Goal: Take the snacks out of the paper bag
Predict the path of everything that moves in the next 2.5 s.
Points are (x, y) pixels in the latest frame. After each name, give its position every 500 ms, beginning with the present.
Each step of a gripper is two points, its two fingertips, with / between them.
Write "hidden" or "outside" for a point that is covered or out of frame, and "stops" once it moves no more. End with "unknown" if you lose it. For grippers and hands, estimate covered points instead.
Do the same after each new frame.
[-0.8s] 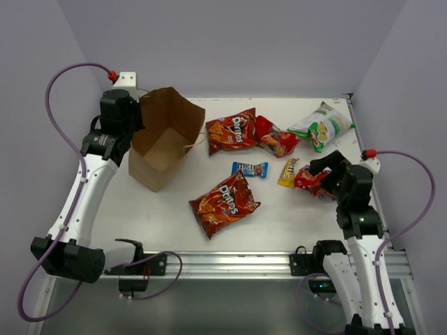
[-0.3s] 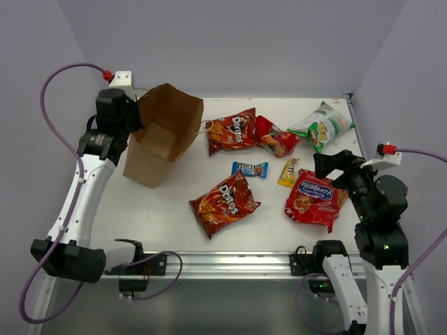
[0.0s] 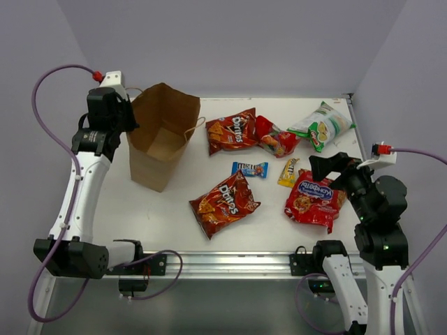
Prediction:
brown paper bag: (161, 136) (149, 137) (146, 137) stops
robot's left gripper: (132, 116)/(132, 116) (115, 123)/(133, 118) (107, 125)/(135, 119) (101, 124)/(130, 120) (100, 131)/(133, 128) (53, 142)/(93, 137)
robot's right gripper: (312, 156)/(337, 160) (306, 160)/(330, 162) (306, 159)/(331, 161) (311, 156)/(337, 156) (322, 152)/(351, 152) (367, 175)/(404, 170)

